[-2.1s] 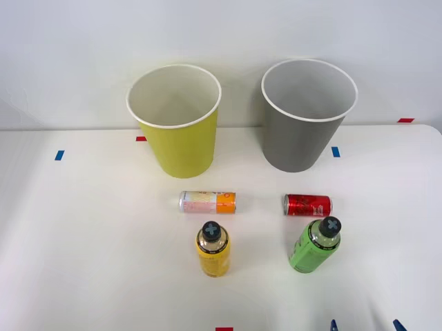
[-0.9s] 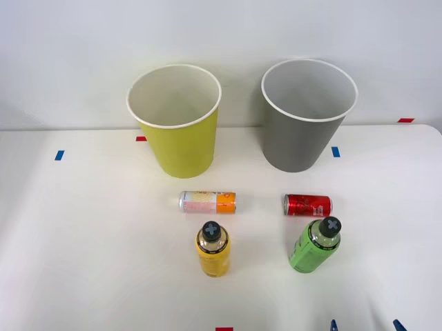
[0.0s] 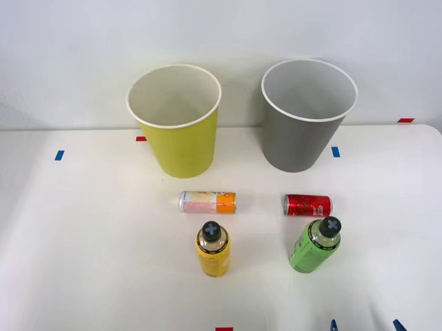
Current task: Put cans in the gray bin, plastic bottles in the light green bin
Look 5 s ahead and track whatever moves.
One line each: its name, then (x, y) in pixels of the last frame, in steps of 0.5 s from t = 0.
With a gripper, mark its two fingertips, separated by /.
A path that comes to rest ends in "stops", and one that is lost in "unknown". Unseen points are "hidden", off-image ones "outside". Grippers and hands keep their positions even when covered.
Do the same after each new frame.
robot's right gripper: (336, 324)/(394, 324) (336, 324)/(394, 324) (336, 324)/(394, 324) (336, 324)/(394, 324) (330, 324)/(386, 324) (322, 300)/(377, 296) (307, 288)/(359, 278) (301, 268)/(351, 256) (289, 253)/(338, 241) (285, 238)/(333, 227) (290, 234)/(336, 225)

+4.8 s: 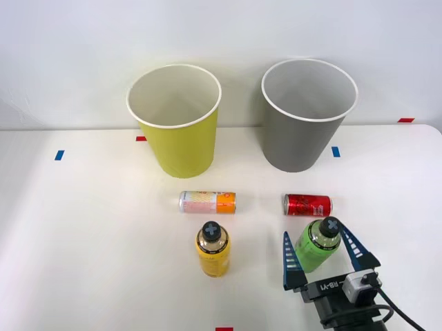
green plastic bottle: (316, 245) (318, 245) (318, 244) (309, 215) (272, 159) (240, 104) (203, 48) (173, 36) (162, 63) (173, 105) (190, 126)
robot's right gripper: (288, 234)/(336, 224) (302, 232)/(326, 227) (308, 228)/(316, 226) (298, 201)/(307, 199) (259, 147)/(267, 144) (226, 93)/(235, 90) (186, 26)/(195, 25) (154, 17)/(163, 15) (138, 30)/(153, 26) (126, 32)/(172, 15) (159, 18)/outside

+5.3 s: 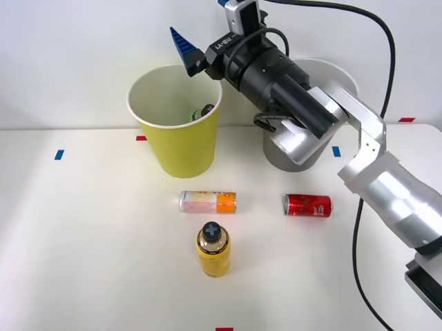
robot's right gripper: (175, 30)/(218, 2) (219, 78)/(262, 54) (274, 139)/(318, 120) (320, 184)/(363, 175) (336, 216)/(380, 217) (347, 232)/(391, 241) (344, 248)/(396, 252) (346, 273)/(405, 275) (329, 296)/(386, 299) (326, 303)/(384, 306) (326, 303)/(384, 306)

